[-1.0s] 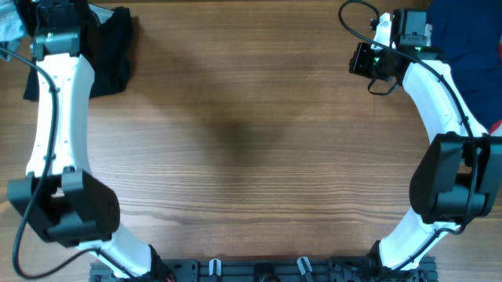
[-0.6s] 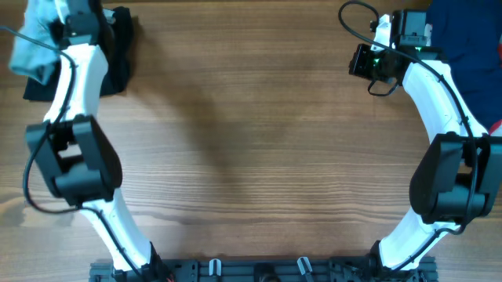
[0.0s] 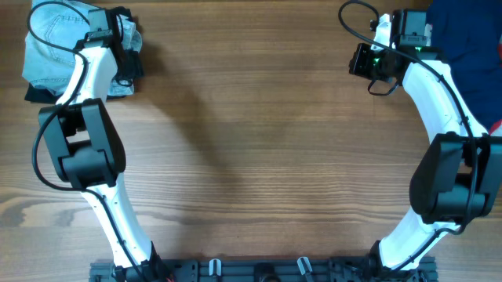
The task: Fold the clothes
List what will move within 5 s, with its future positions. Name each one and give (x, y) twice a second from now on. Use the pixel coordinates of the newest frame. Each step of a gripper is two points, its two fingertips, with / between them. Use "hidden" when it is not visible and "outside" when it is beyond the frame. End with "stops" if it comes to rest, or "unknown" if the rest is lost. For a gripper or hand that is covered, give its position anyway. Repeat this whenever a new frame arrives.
robot's left gripper: (102, 73)/(132, 69) (98, 15)/(142, 17) (31, 8)/(75, 1) (57, 47)/(91, 37) (55, 38)/(90, 29) (57, 8)/(106, 3) (67, 23)/(114, 17) stops
robot's right gripper: (351, 64)/(351, 64) (351, 64)/(351, 64) (351, 64)/(352, 64) (350, 68)/(351, 68) (350, 66)/(350, 66) (355, 34)/(384, 36) (394, 38)/(449, 33) (388, 47)/(441, 44) (376, 82)/(429, 72) (353, 143)/(398, 132) (348, 149)/(391, 139)

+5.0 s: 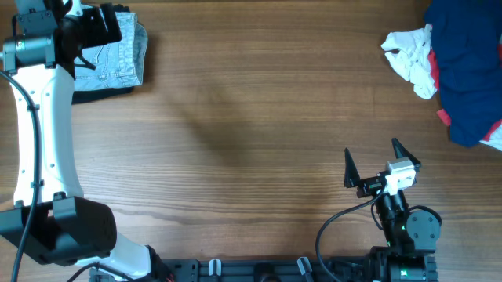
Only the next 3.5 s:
robot's left gripper: (67, 23)/(114, 18) (67, 23)/(115, 18) (67, 23)/(114, 18) (32, 26)/(94, 20) (104, 113)/(153, 116) (121, 142)/(164, 143) (118, 152)/(160, 148) (116, 152)/(159, 148)

